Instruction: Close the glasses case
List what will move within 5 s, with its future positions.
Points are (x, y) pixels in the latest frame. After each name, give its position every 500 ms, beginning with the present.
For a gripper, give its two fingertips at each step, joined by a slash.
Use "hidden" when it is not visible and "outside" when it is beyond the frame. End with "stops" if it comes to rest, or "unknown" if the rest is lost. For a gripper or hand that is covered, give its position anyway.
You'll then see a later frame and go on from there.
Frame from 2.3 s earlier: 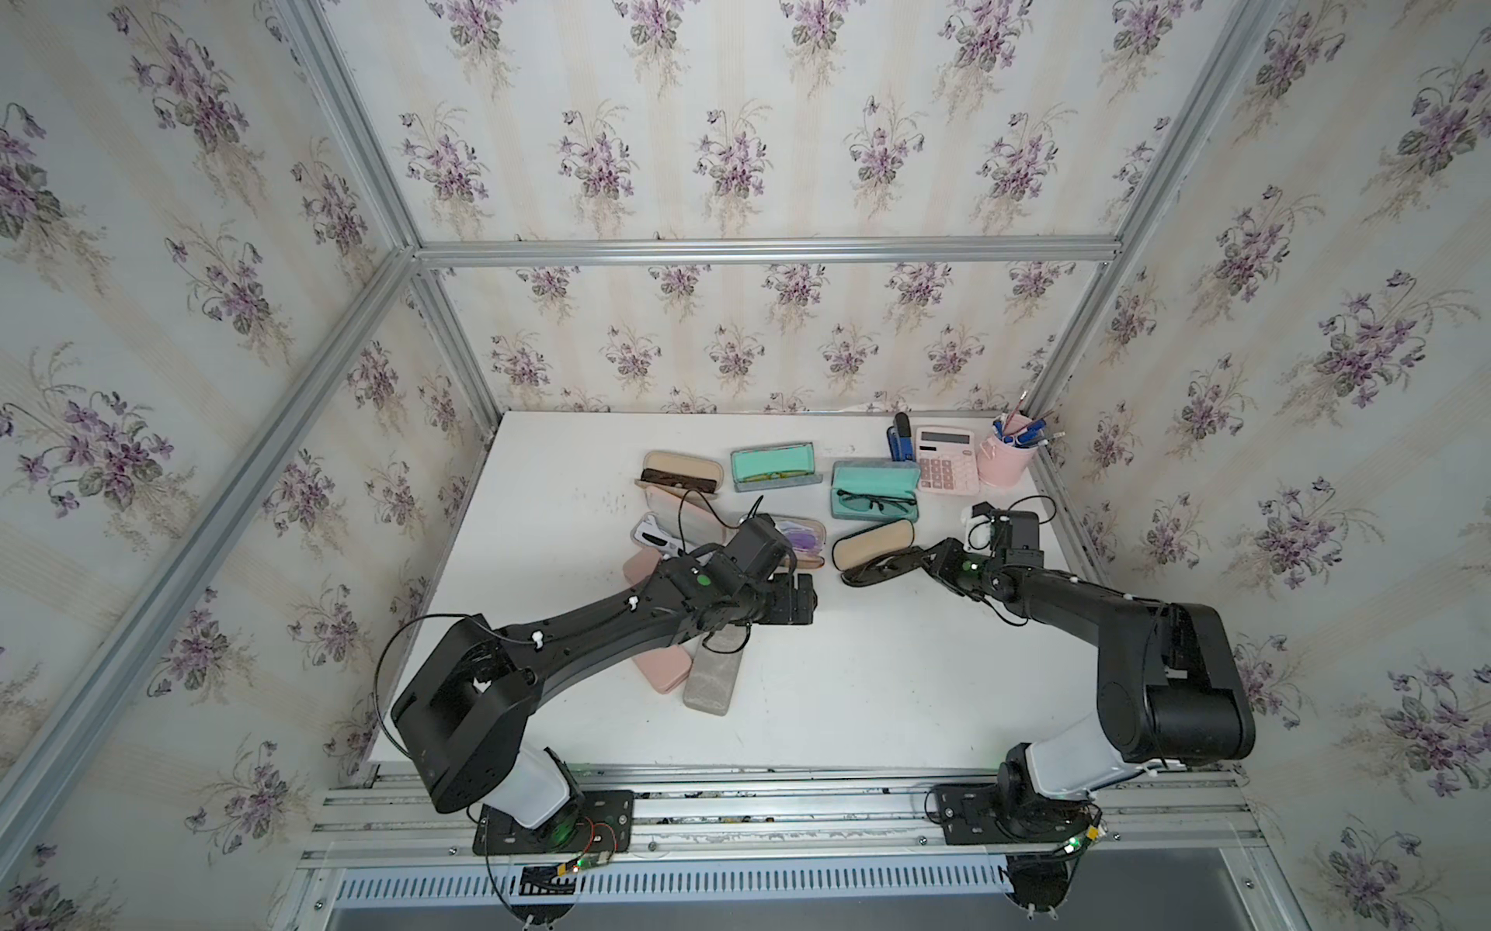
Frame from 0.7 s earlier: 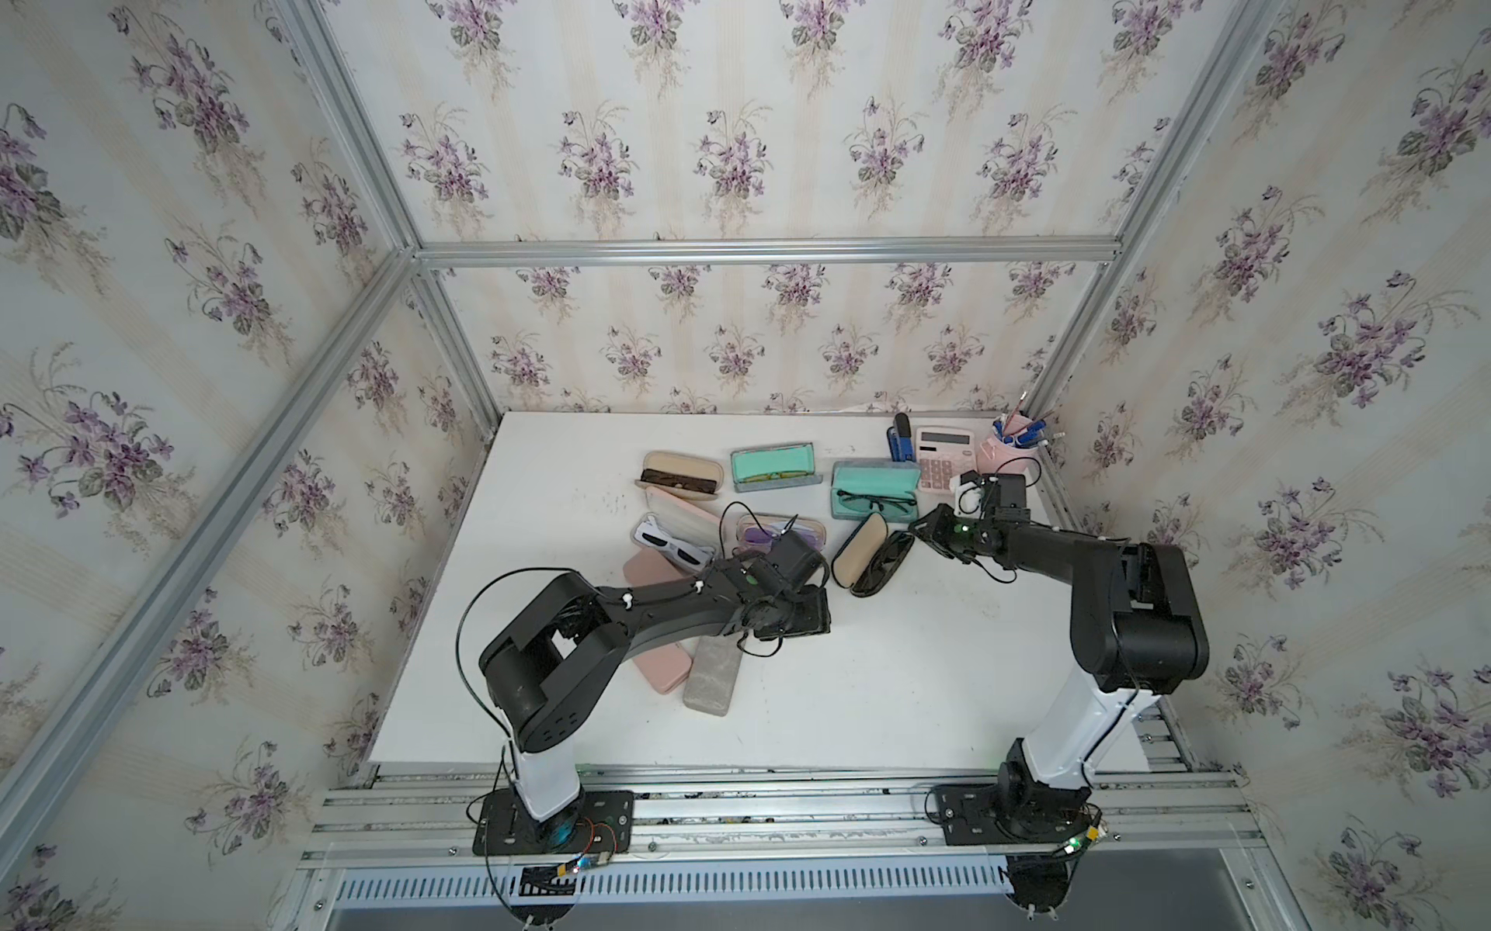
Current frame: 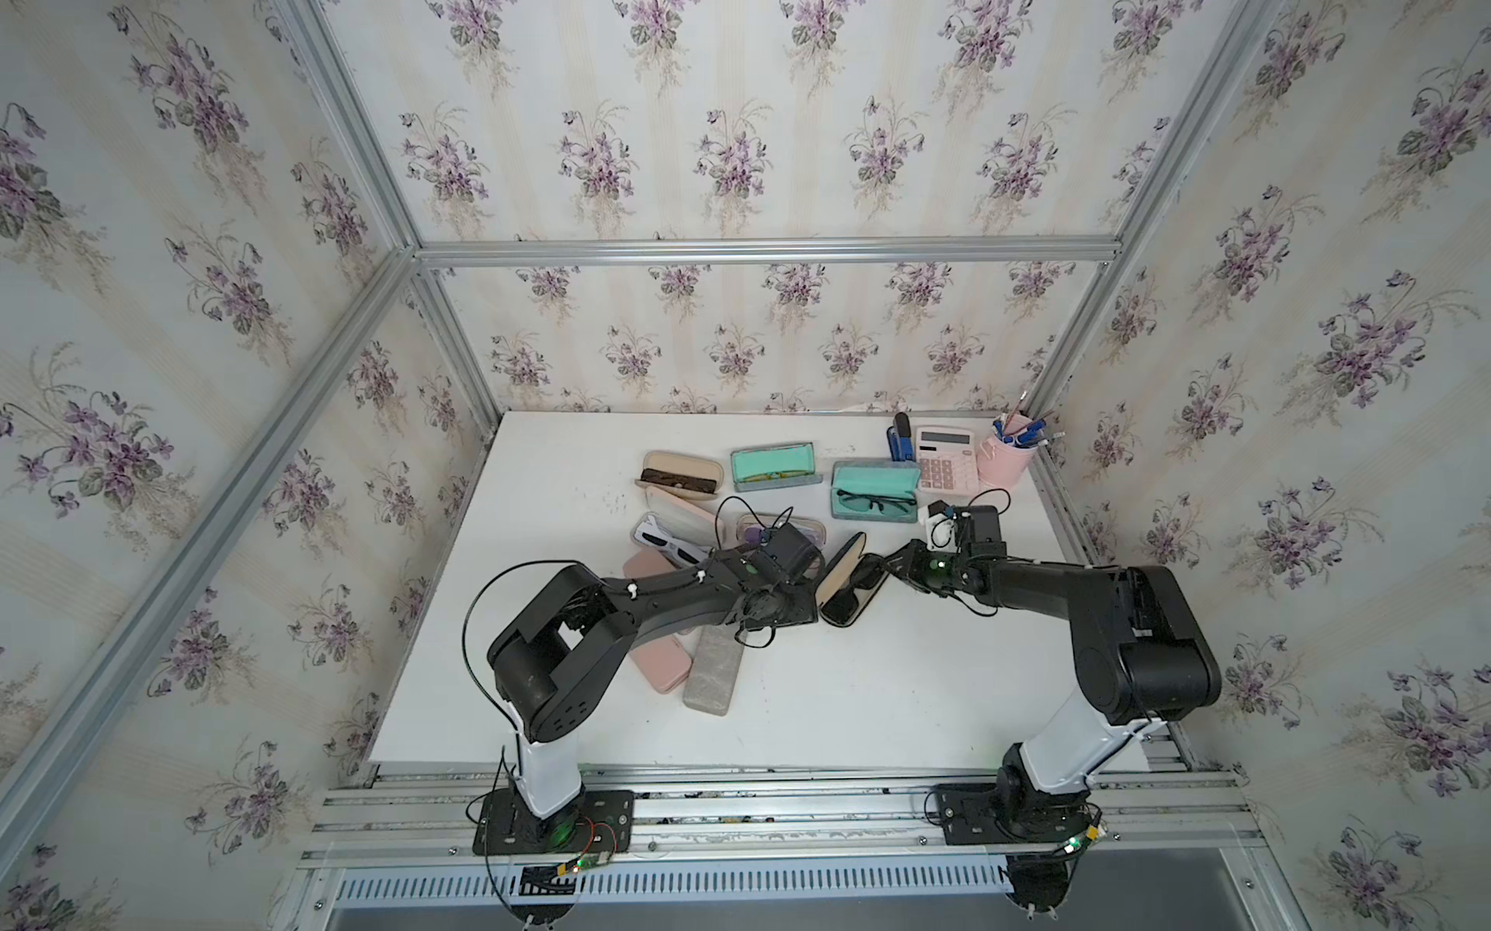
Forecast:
black glasses case with beige lining: (850, 582) (838, 587) (827, 589) (816, 582) (815, 583) (815, 584) (815, 586) (815, 590) (814, 595) stops
robot's left gripper: (775, 614)/(812, 608) (763, 615)/(800, 610) (749, 606)/(788, 600) (735, 616)/(775, 610) (763, 656)/(795, 637) (766, 640)/(792, 616) (770, 634)/(794, 611) (768, 627)/(790, 606) stops
robot's right gripper: (883, 562)/(889, 566) (867, 602)/(874, 605) (841, 631)/(850, 634) (846, 607)/(864, 612) (837, 529)/(859, 530) (834, 534)/(852, 533) (831, 536)/(847, 535) (829, 552)/(844, 551) (828, 577)/(839, 574) (831, 587)/(838, 586) (826, 592)/(832, 590)

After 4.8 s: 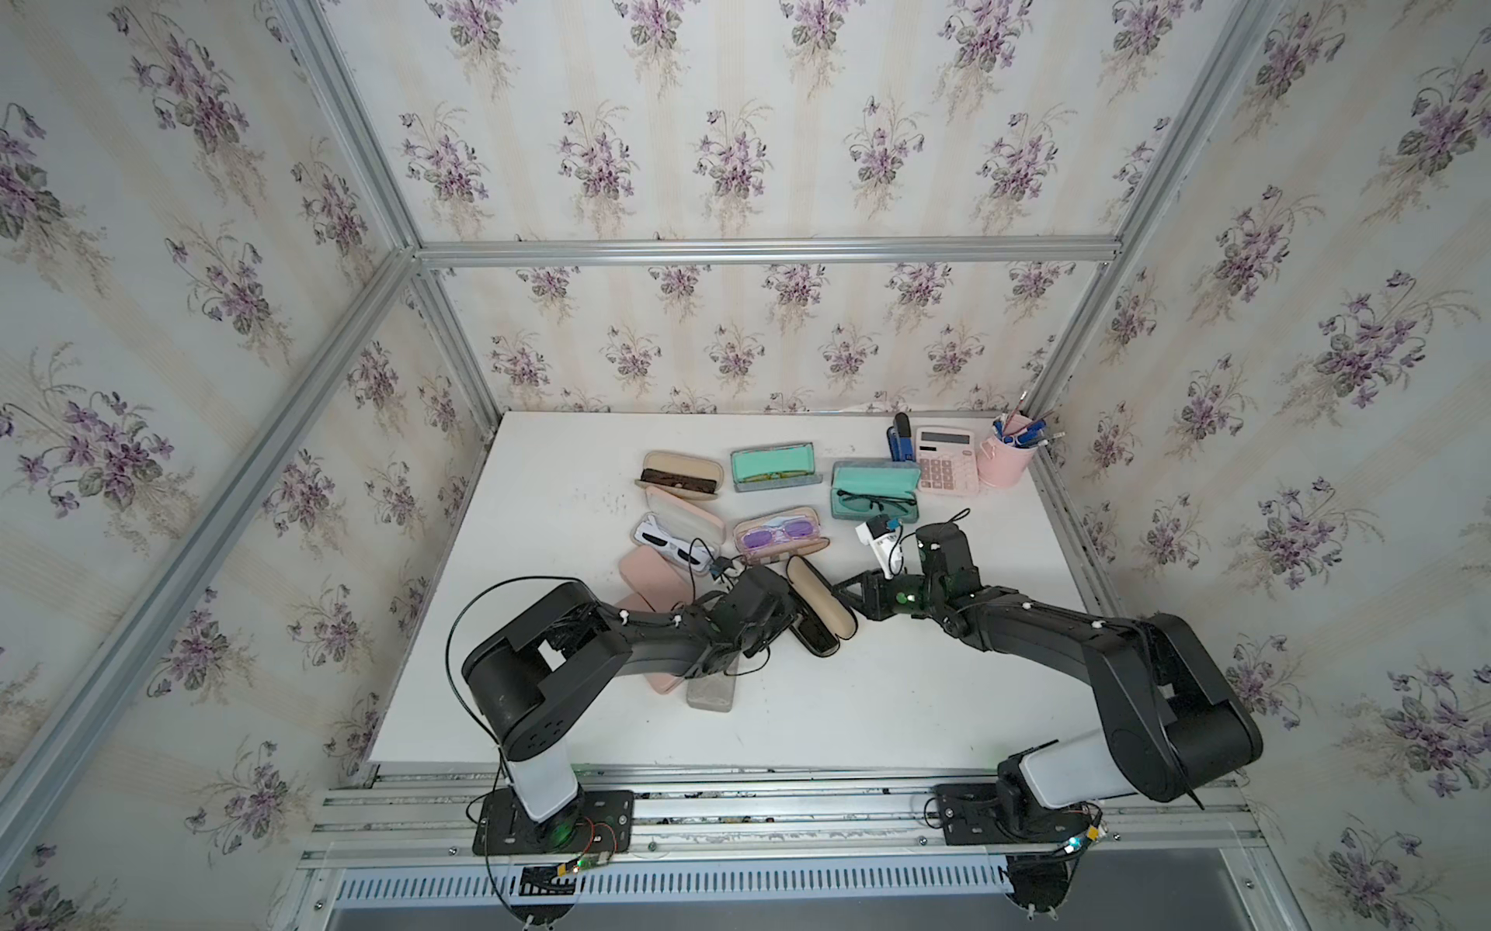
black glasses case with beige lining: (811, 605) (808, 607) (805, 608) (801, 610) (800, 610) (798, 611) (796, 612) (795, 614) (793, 616) (789, 621) (785, 629)
robot's left gripper: (774, 622)/(791, 606) (773, 623)/(791, 607) (769, 626)/(782, 614) (770, 629)/(775, 625) stops
robot's right gripper: (832, 590)/(837, 589) (825, 591)/(835, 586) (826, 603)/(838, 600) (816, 611)/(829, 607) (812, 615)/(821, 612) (804, 616)/(810, 614) (801, 617)/(808, 615) (800, 627)/(806, 624) (792, 631)/(799, 628) (782, 632)/(791, 628) (775, 629)/(783, 625)

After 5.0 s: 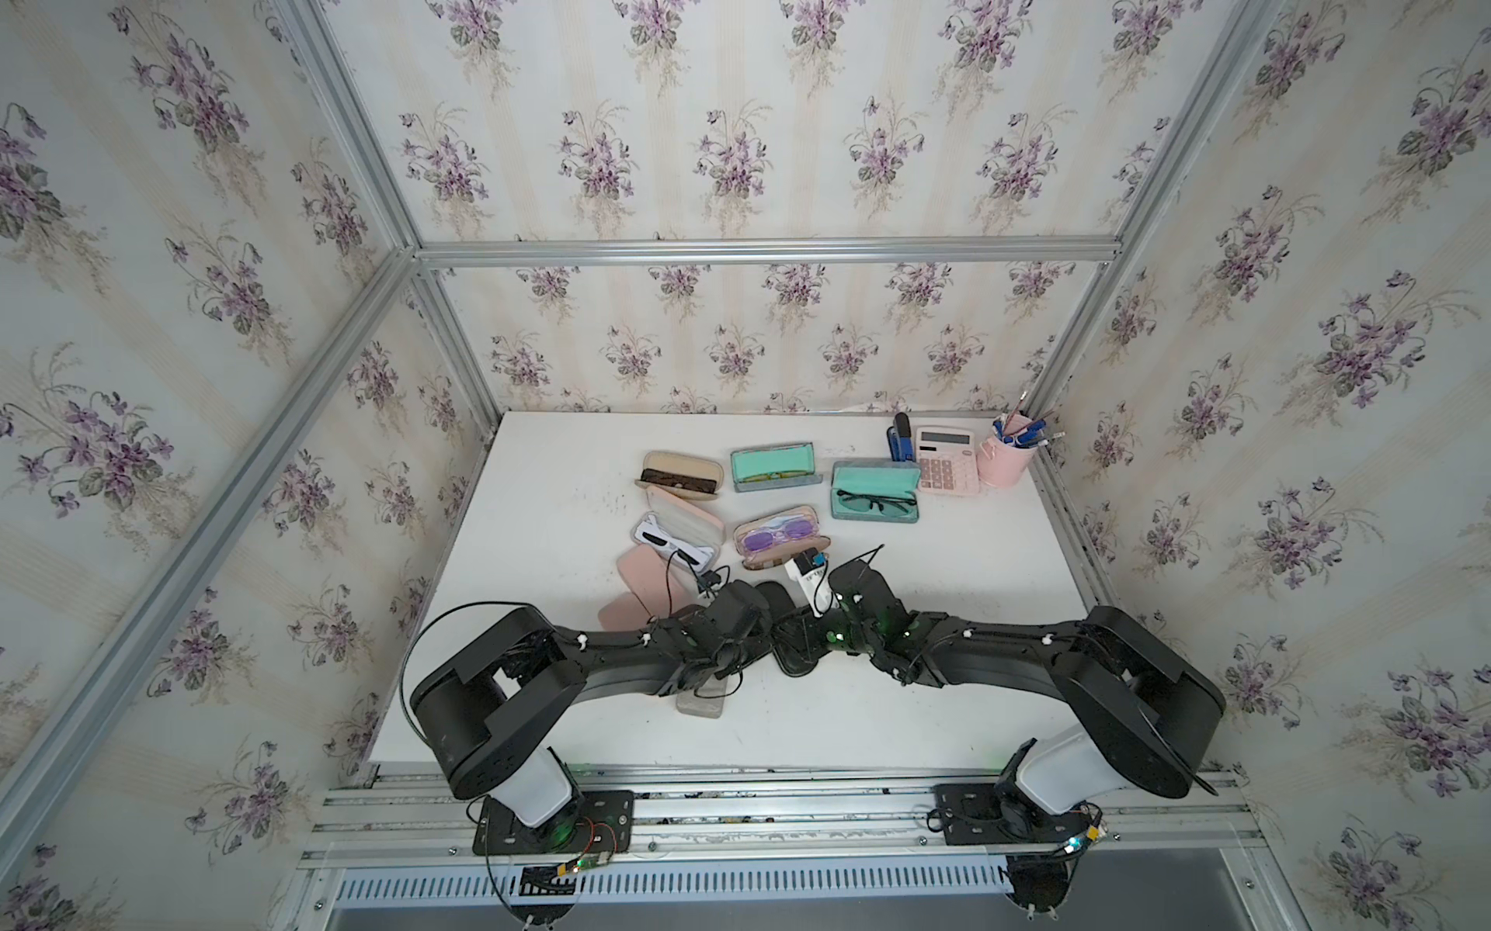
robot's left gripper: (757, 643)/(771, 634) (749, 648)/(768, 637) (748, 650)/(770, 638) (754, 646)/(775, 634) (756, 651)/(769, 643) (752, 649)/(767, 641) (749, 648)/(766, 639) (749, 652)/(778, 638) (770, 669)/(808, 649) (785, 650)/(827, 631) (743, 623)/(795, 616)
robot's right gripper: (775, 629)/(783, 625) (775, 624)/(783, 620) (776, 634)/(793, 626) (780, 646)/(804, 634) (783, 672)/(810, 659) (788, 671)/(805, 663) (788, 668)/(803, 661) (786, 675)/(806, 666) (798, 670)/(822, 659) (805, 656)/(831, 645) (812, 623)/(835, 623)

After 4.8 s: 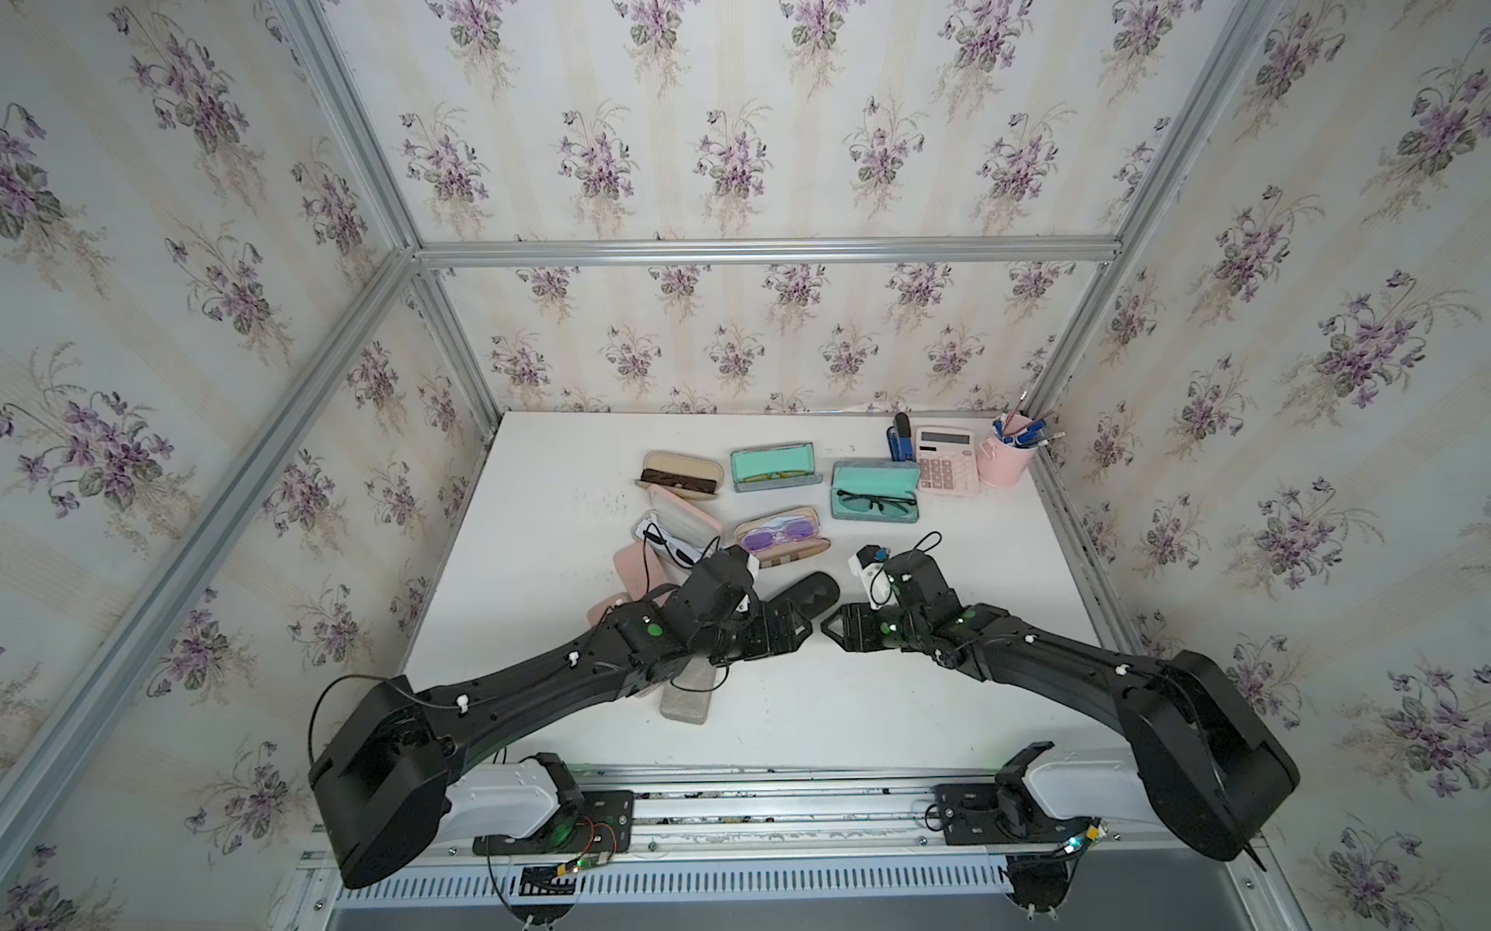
black glasses case with beige lining: (797, 607) (792, 600) (780, 621) (769, 641) (761, 651) stops
robot's left gripper: (762, 640)/(811, 628) (704, 621)/(757, 613) (683, 633)/(736, 623) (679, 635)/(734, 626) (690, 632)/(745, 623) (713, 610)/(769, 603) (761, 592)/(816, 584) (752, 597)/(807, 590) (742, 601)/(797, 596) stops
robot's right gripper: (822, 627)/(847, 625) (795, 606)/(816, 609) (774, 597)/(795, 596) (762, 631)/(783, 631) (756, 650)/(774, 657) (797, 579)/(819, 585) (881, 547)/(905, 559) (909, 507)/(929, 518) (914, 511)/(932, 520) (916, 509)/(930, 515) (926, 532)/(930, 534)

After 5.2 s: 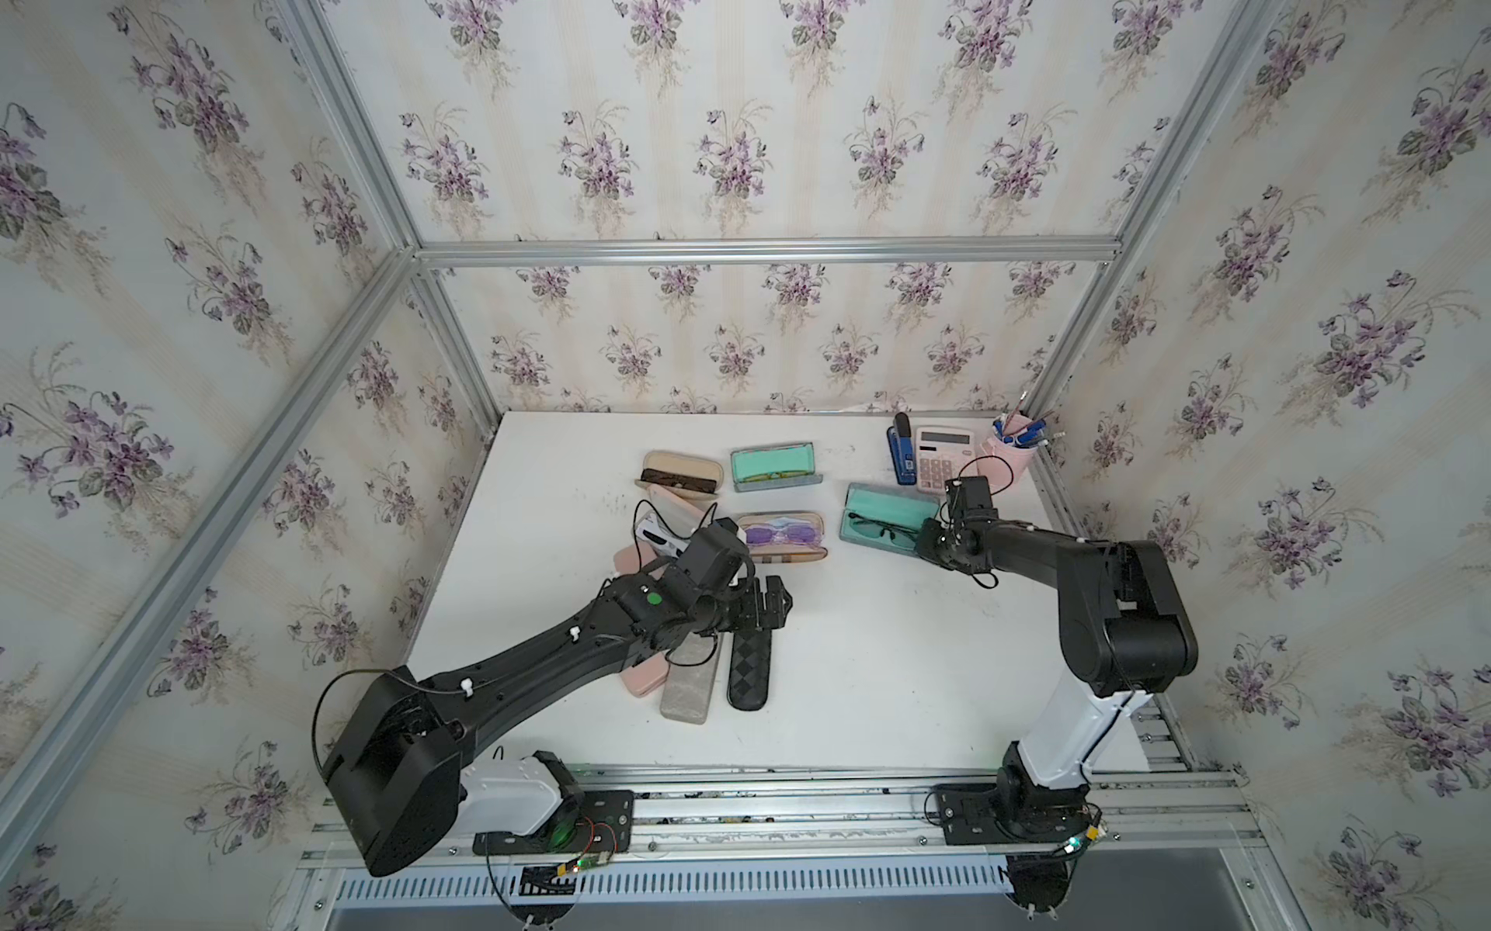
teal-lined case with black glasses: (888, 519) (874, 554) (860, 589) (856, 598) (855, 598) (855, 598) (855, 599) (855, 601) (853, 603) stops
robot's left gripper: (735, 607)/(791, 602) (754, 625)/(810, 624) (788, 657)/(846, 653) (790, 661)/(834, 645) (789, 642)/(827, 620) (795, 630)/(830, 609) (803, 623)/(834, 606) (801, 627)/(825, 616) stops
robot's right gripper: (925, 549)/(929, 550) (904, 601)/(909, 603) (884, 634)/(892, 637) (886, 631)/(912, 641) (883, 588)/(913, 596) (892, 555)/(922, 562) (883, 555)/(911, 560) (877, 562)/(904, 565) (873, 581)/(898, 585) (867, 588)/(886, 593) (864, 593)/(877, 597)

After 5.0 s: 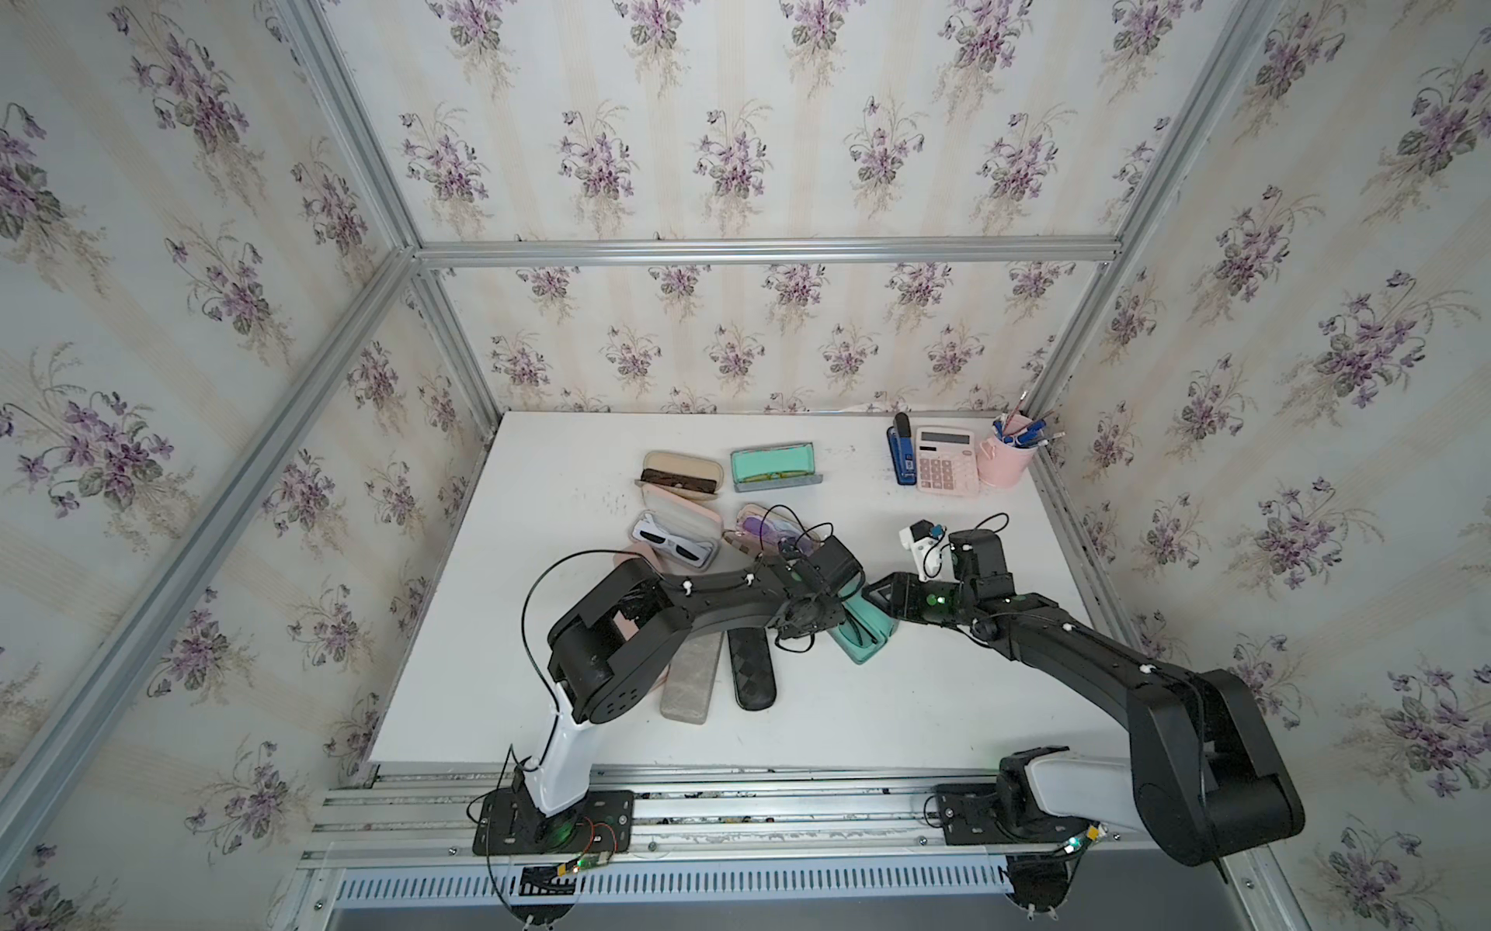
robot's right gripper: (864, 593)/(877, 596) (860, 596)/(871, 597) (845, 597)/(857, 597) (837, 597)/(850, 596) (830, 602)/(842, 602) (829, 604)/(841, 604) (821, 609)/(833, 608) stops

